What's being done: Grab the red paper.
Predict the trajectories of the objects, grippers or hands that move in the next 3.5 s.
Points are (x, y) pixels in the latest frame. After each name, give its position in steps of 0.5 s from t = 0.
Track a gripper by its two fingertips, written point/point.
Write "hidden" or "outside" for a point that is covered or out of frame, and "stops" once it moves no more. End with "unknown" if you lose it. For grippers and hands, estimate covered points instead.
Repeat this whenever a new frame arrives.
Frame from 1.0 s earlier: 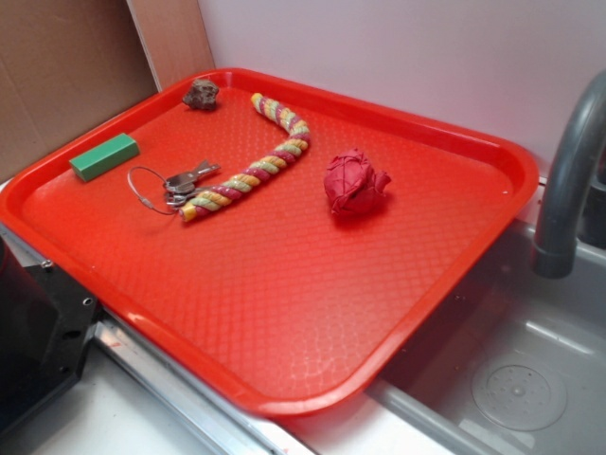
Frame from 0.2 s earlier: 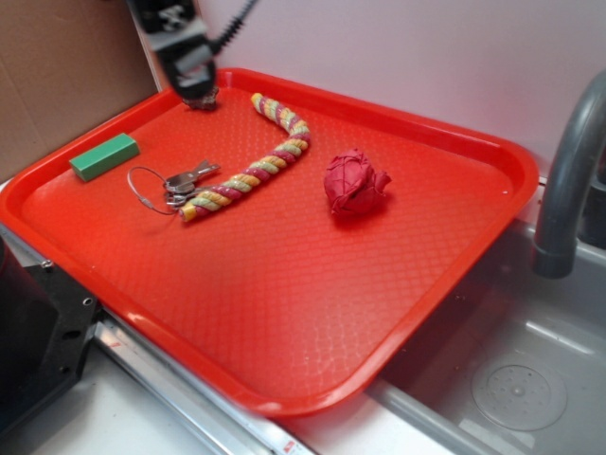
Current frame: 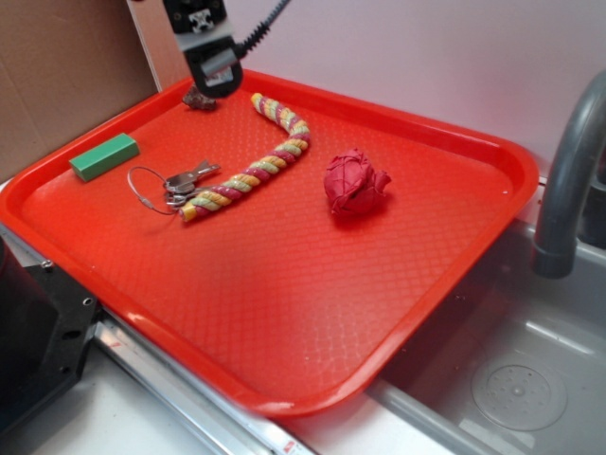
crumpled red paper: (354, 183) (354, 183) (354, 183) (354, 183) (358, 188) (357, 190) (322, 147) (211, 24)
robot's right gripper: (210, 32)/(234, 81) (215, 33)/(238, 83) (324, 110)/(344, 160) (351, 153)/(368, 199) (354, 177)/(372, 220) (372, 193)/(391, 236) (328, 144)/(345, 178) outside/(204, 17)

